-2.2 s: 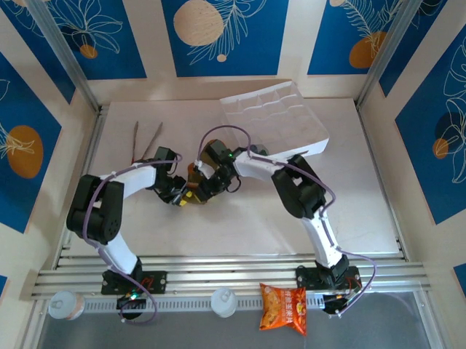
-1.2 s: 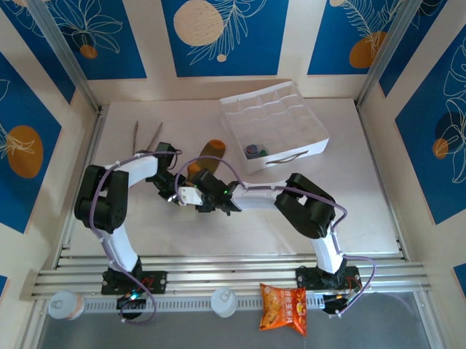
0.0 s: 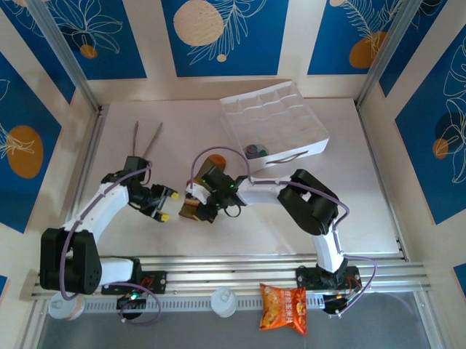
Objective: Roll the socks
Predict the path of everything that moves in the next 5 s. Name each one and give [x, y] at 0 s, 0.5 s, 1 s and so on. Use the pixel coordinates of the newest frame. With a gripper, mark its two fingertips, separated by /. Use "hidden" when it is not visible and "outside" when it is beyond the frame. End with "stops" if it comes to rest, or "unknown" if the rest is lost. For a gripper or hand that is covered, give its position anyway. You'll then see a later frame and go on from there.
olive and orange socks: [202, 188] [205, 190] [207, 190] [209, 191] [209, 192] [210, 190] stops
robot's left gripper: [170, 215]/[177, 200] [185, 227]/[192, 212] [191, 218]/[191, 217] [191, 219]/[191, 218] [190, 220]/[191, 220] [180, 221]/[188, 205] [187, 213]/[192, 204] [192, 216]/[197, 208] [192, 216]/[197, 209] [192, 216]/[197, 209] [182, 216]/[192, 200]
robot's right gripper: [197, 215]/[197, 215] [200, 218]/[200, 218] [196, 222]/[201, 219] [199, 230]/[202, 216] [197, 218]/[198, 216] [201, 212]/[202, 211] [201, 209]/[202, 209] [201, 211]/[203, 210] [206, 214]/[211, 201] [203, 217]/[204, 206] [201, 214]/[201, 213]

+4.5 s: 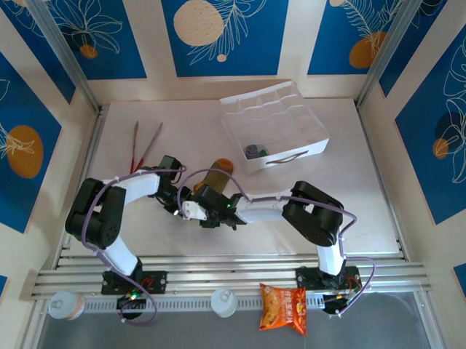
olive and orange socks: [212, 187] [212, 187] [213, 188] [213, 188] [214, 189] [213, 189] [203, 198] [198, 202] [201, 200] stops
robot's left gripper: [192, 216]/[197, 209] [182, 216]/[191, 200] [182, 221]/[189, 207] [190, 218]/[196, 206] [190, 219]/[197, 208] [190, 219]/[198, 207] [178, 218]/[187, 201] [167, 228]/[175, 211] [177, 227]/[184, 211] [181, 227]/[188, 215] [182, 227]/[189, 215]
robot's right gripper: [203, 217]/[204, 206] [201, 214]/[201, 213] [203, 211]/[203, 211] [203, 211]/[204, 210] [207, 217]/[211, 206] [203, 216]/[202, 206] [193, 215]/[193, 214] [192, 218]/[192, 217] [194, 216]/[194, 216] [196, 217]/[199, 214] [207, 219]/[211, 209]

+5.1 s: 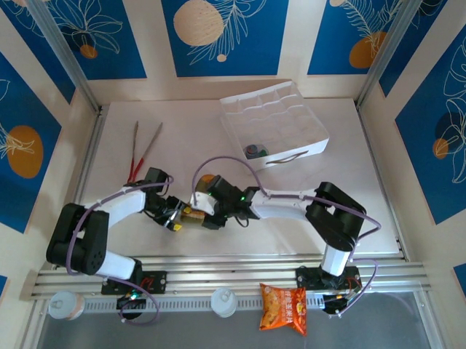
olive and orange socks: [200, 200] [198, 199] [185, 205] [175, 214] [175, 214] [176, 214] [181, 211] [187, 210] [188, 208] stops
robot's left gripper: [182, 226]/[189, 215] [182, 227]/[189, 215] [171, 225]/[181, 208] [160, 229]/[169, 212] [166, 228]/[172, 216] [151, 214]/[157, 197] [165, 243]/[168, 228] [176, 237]/[180, 221] [180, 234]/[185, 220] [182, 230]/[188, 217] [182, 226]/[188, 214]
robot's right gripper: [205, 221]/[208, 210] [200, 220]/[200, 210] [193, 220]/[193, 218] [182, 231]/[183, 230] [185, 231]/[186, 229] [185, 229]/[186, 228] [185, 228]/[186, 227] [188, 225]/[189, 224] [194, 223]/[198, 217] [202, 222]/[204, 205] [195, 220]/[194, 210]

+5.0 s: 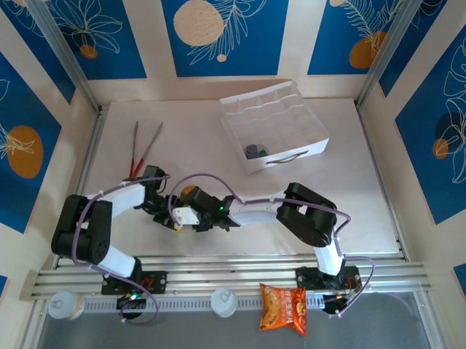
robot's left gripper: [181, 226]/[188, 214] [169, 226]/[177, 208] [161, 220]/[166, 202] [174, 225]/[179, 209] [181, 223]/[186, 209] [180, 223]/[186, 210] [181, 224]/[187, 211] [179, 222]/[185, 206] [171, 218]/[174, 198] [170, 219]/[174, 201] [179, 213]/[183, 200]
robot's right gripper: [195, 220]/[194, 211] [192, 218]/[192, 216] [187, 219]/[188, 217] [187, 216]/[188, 215] [190, 219]/[194, 214] [207, 219]/[212, 205] [193, 224]/[194, 208] [190, 212]/[190, 212] [189, 211]/[189, 210] [187, 208]/[188, 208] [190, 206]/[191, 205]

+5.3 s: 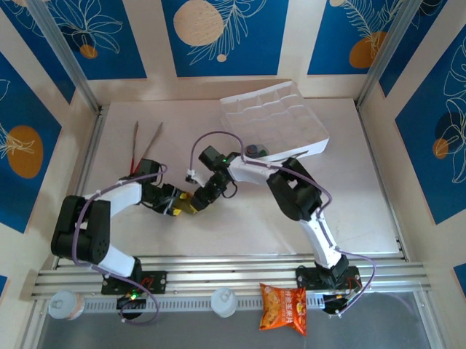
olive and orange socks: [184, 203] [185, 202] [184, 199] [183, 196] [183, 196] [182, 196] [187, 193] [196, 185] [203, 176] [211, 174] [213, 172]
robot's left gripper: [180, 211]/[185, 200] [180, 210]/[185, 200] [181, 207]/[186, 198] [176, 205]/[185, 191] [176, 208]/[185, 185] [178, 206]/[187, 184] [185, 198]/[186, 195] [193, 187]/[195, 182] [202, 179]/[203, 172] [211, 178]/[212, 171] [212, 178]/[212, 171]
robot's right gripper: [194, 210]/[199, 205] [195, 212]/[198, 197] [190, 213]/[191, 198] [189, 198]/[189, 198] [190, 199]/[190, 199] [190, 200]/[190, 199] [192, 199]/[192, 199] [211, 176]/[221, 166] [216, 187]/[235, 189] [207, 174]/[218, 182] [210, 174]/[214, 177]

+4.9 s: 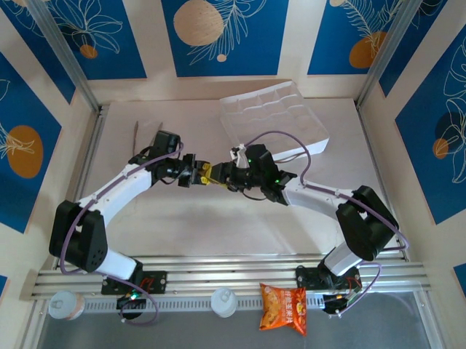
olive and orange socks: [213, 174] [217, 156] [248, 146] [278, 140] [275, 146] [269, 138] [271, 142] [274, 147] stops
robot's left gripper: [212, 179]/[213, 172] [210, 185]/[215, 159] [161, 169]/[180, 148] [149, 170]/[170, 154] [149, 171]/[170, 155] [148, 173]/[170, 158] [147, 174]/[168, 158] [144, 176]/[165, 160] [142, 178]/[163, 162] [142, 178]/[164, 162] [124, 176]/[150, 160]
robot's right gripper: [208, 174]/[214, 179] [216, 164]/[222, 166] [278, 138]/[284, 137] [281, 140]/[287, 139] [276, 145]/[282, 144] [272, 139]/[277, 137] [284, 144]/[290, 143] [274, 150]/[279, 148] [275, 152]/[280, 151] [272, 147]/[287, 144] [302, 135]/[332, 136]

